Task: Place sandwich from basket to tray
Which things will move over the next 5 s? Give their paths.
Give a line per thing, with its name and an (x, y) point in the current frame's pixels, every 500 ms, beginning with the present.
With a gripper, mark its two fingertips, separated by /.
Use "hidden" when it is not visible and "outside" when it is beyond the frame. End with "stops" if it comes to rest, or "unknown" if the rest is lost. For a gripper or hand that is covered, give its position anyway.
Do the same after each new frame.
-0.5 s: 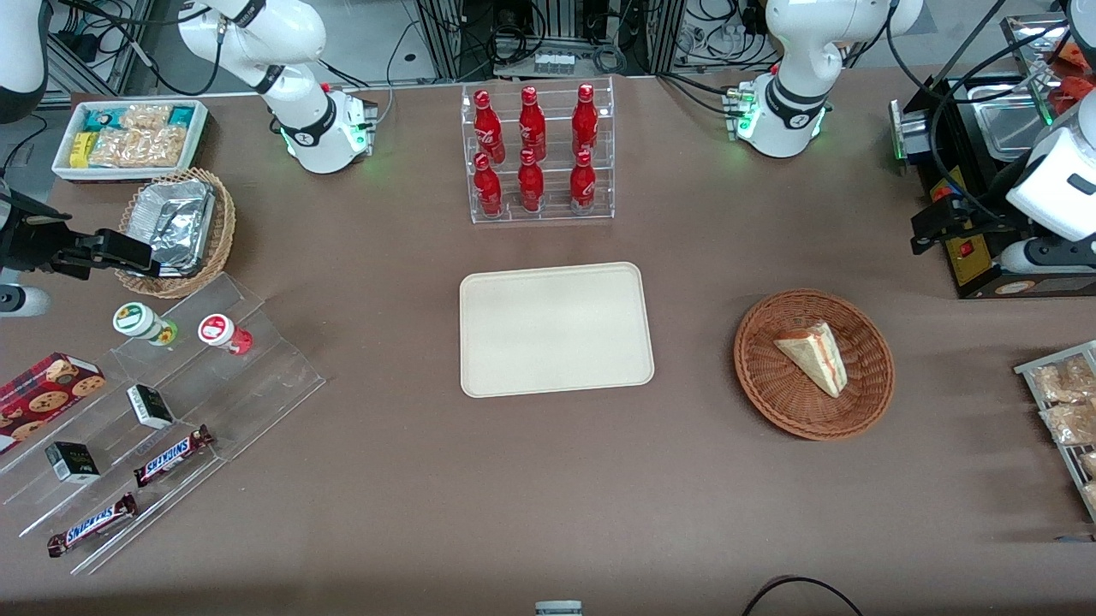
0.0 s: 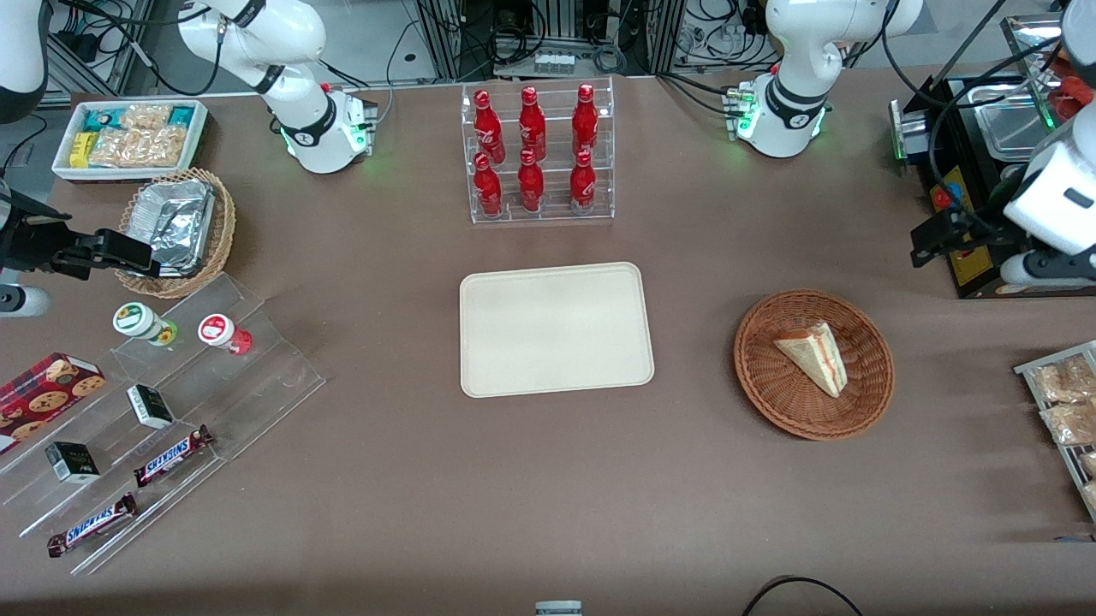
triangular sandwich: (815, 356) (815, 356) (815, 356) (815, 356) (815, 356) (817, 359) (819, 360) (822, 361) (827, 356) (720, 346) (648, 337)
gripper: (917, 262)/(989, 260) (879, 319)/(941, 315) (845, 343)/(894, 325) (820, 363)/(857, 334) (809, 353)/(844, 324) (806, 351)/(841, 322) (800, 352)/(833, 324) (809, 347)/(822, 337) (821, 337)/(828, 333) (723, 314)/(732, 311) (615, 302)/(624, 301)

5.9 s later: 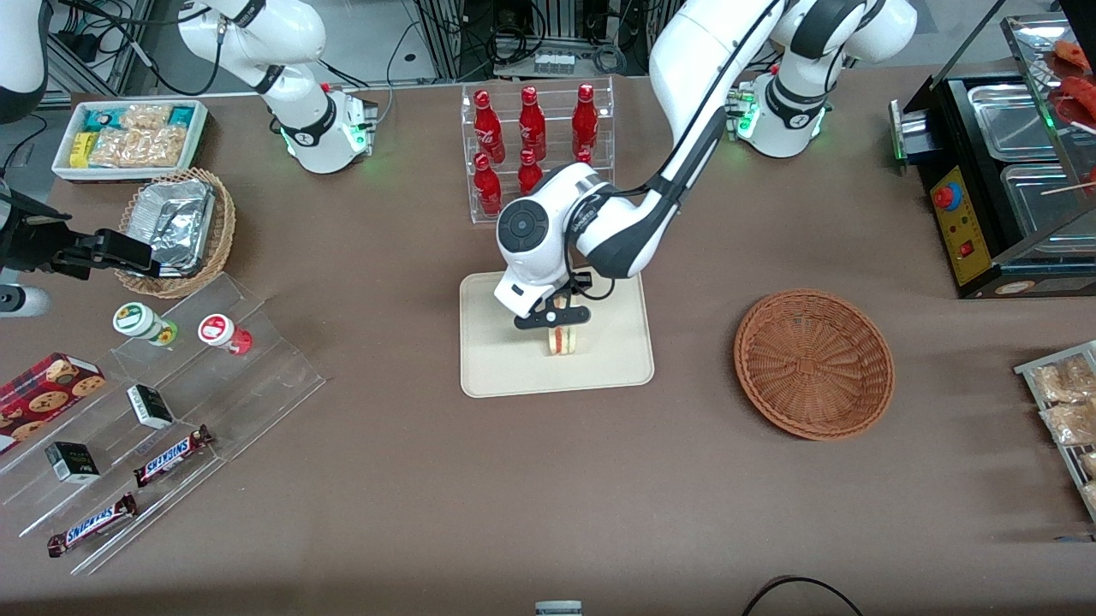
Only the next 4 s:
gripper: (558, 298)/(565, 297) (550, 295)/(557, 294) (549, 297)/(565, 294) (529, 300)/(575, 293) (586, 307)/(639, 291) (698, 304)/(758, 288) (814, 286)/(880, 274) (890, 256)/(959, 249) (899, 260)/(969, 252)

